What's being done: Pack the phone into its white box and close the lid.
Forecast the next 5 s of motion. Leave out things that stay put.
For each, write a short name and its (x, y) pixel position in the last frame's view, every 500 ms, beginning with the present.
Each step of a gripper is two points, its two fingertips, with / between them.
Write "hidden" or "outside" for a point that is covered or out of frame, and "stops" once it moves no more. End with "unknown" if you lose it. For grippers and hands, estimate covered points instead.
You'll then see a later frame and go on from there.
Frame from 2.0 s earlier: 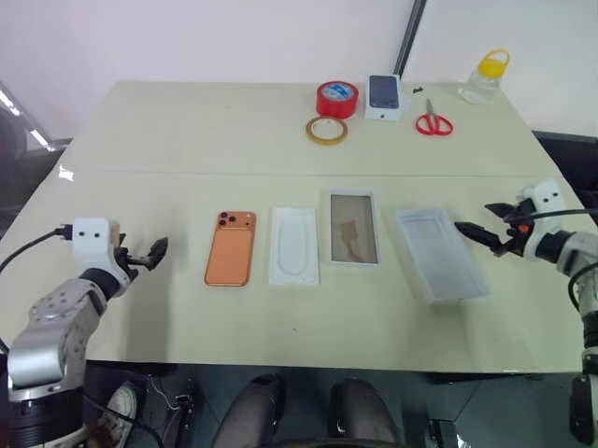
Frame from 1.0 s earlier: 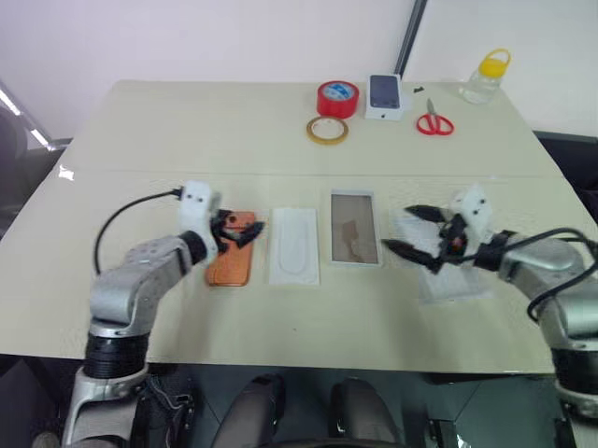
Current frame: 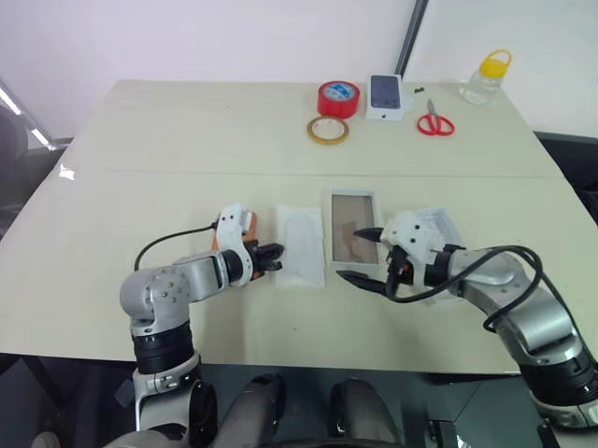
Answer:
white insert tray: (300, 246) (274, 219) (271, 191) (294, 200) (309, 221) (319, 229) (328, 242) (325, 241) (323, 240) stops
white box base with brown interior: (354, 229) (354, 229) (334, 249) (324, 243) (325, 243) (327, 243) (327, 243) (325, 242) (323, 242) stops
left gripper: (284, 246)/(282, 265) (259, 221)/(258, 235) (254, 194)/(253, 209) (278, 200)/(274, 214) (294, 219)/(292, 231) (306, 223)/(302, 235) (314, 226)/(304, 233) (280, 233)/(262, 230) (246, 239)/(220, 227) (225, 231)/(197, 231) (231, 238)/(212, 243)
right gripper: (335, 272)/(353, 232) (348, 276)/(352, 259) (329, 293)/(332, 286) (320, 288)/(323, 247) (354, 268)/(362, 231) (355, 267)/(365, 229) (353, 264)/(363, 230) (336, 256)/(343, 235) (318, 249)/(323, 241) (279, 233)/(284, 228) (248, 256)/(252, 249)

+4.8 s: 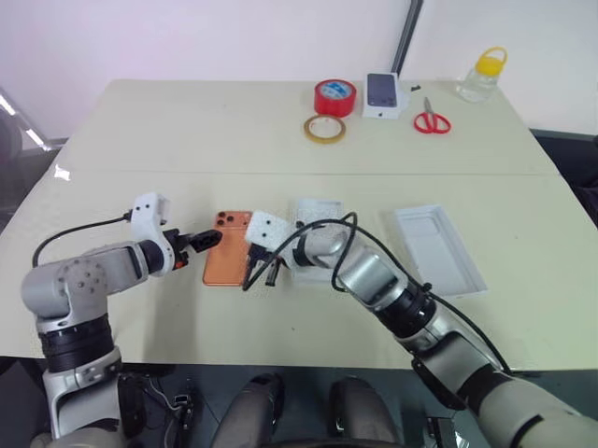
orange phone: (231, 248) (234, 248) (233, 246) (233, 244) (240, 242) (255, 224) (288, 213) (324, 230) (326, 238) stops
left gripper: (222, 233)/(205, 238) (244, 245)/(222, 250) (247, 241)/(227, 248) (249, 237)/(232, 246) (247, 240)/(236, 249) (257, 223)/(248, 233) (289, 211)/(281, 222) (328, 221)/(316, 231) (325, 225)/(311, 231) (291, 225)/(276, 221) (288, 233)/(278, 224)
right gripper: (249, 254)/(252, 247) (247, 259)/(250, 252) (248, 259)/(251, 252) (249, 259)/(252, 252) (260, 255)/(264, 249) (294, 236)/(299, 231) (343, 219)/(348, 215) (377, 221)/(382, 216) (376, 226)/(381, 222) (369, 233)/(374, 229) (361, 239)/(365, 234)

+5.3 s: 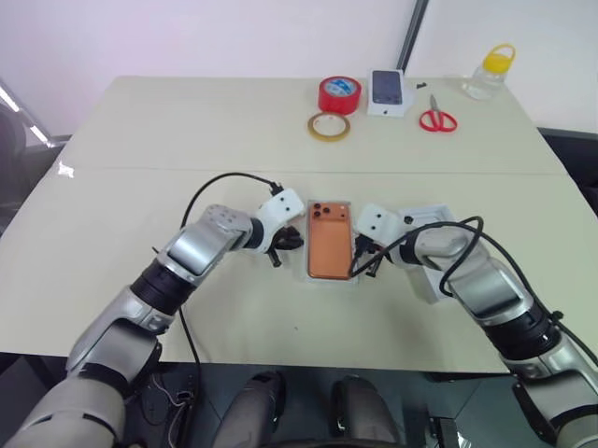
orange phone: (330, 240) (354, 251) (382, 264) (392, 270) (392, 270) (391, 269) (386, 268) stops
white insert tray: (330, 241) (355, 252) (382, 265) (393, 271) (393, 271) (392, 270) (388, 269) stops
white box base with brown interior: (330, 242) (356, 253) (383, 266) (394, 272) (394, 272) (393, 271) (389, 270) stops
white box lid with orange phone picture: (440, 255) (444, 254) (450, 254) (455, 255) (453, 252) (432, 246) (342, 246) (342, 253) (367, 258) (360, 261) (366, 262)
left gripper: (305, 243)/(300, 233) (320, 242)/(315, 232) (336, 240)/(331, 230) (331, 238)/(327, 228) (336, 260)/(334, 248) (329, 258)/(326, 247) (292, 228)/(287, 219) (317, 237)/(312, 227) (355, 252)/(351, 241) (333, 248)/(329, 238) (331, 263)/(327, 253)
right gripper: (355, 243)/(358, 237) (386, 250)/(390, 245) (421, 259)/(426, 253) (432, 269)/(444, 253) (428, 269)/(446, 261) (416, 260)/(424, 268) (330, 255)/(342, 262) (343, 244)/(354, 248) (395, 226)/(405, 224) (406, 238)/(415, 233) (400, 250)/(408, 246)

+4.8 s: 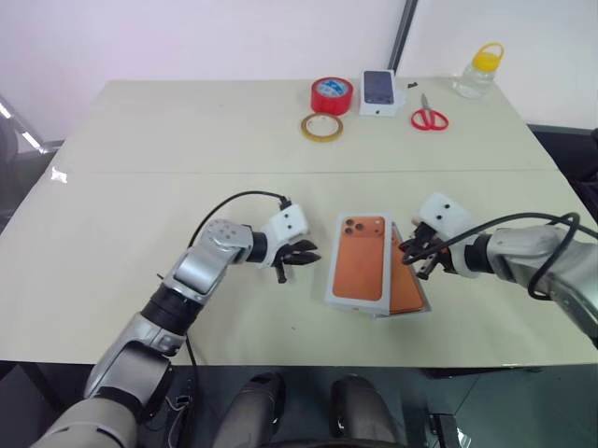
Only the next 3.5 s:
white box lid with orange phone picture: (360, 261) (376, 263) (390, 264) (395, 266) (395, 267) (394, 269) (394, 270) (389, 270)
left gripper: (321, 257)/(318, 247) (345, 272)/(342, 260) (358, 273)/(355, 262) (361, 268)/(358, 257) (357, 257)/(353, 245) (353, 245)/(349, 234) (369, 239)/(366, 229) (322, 181)/(316, 171)
right gripper: (398, 246)/(406, 243) (403, 255)/(410, 250) (416, 256)/(423, 250) (423, 261)/(428, 253) (428, 267)/(429, 257) (433, 273)/(431, 261) (422, 293)/(425, 286) (419, 237)/(426, 234)

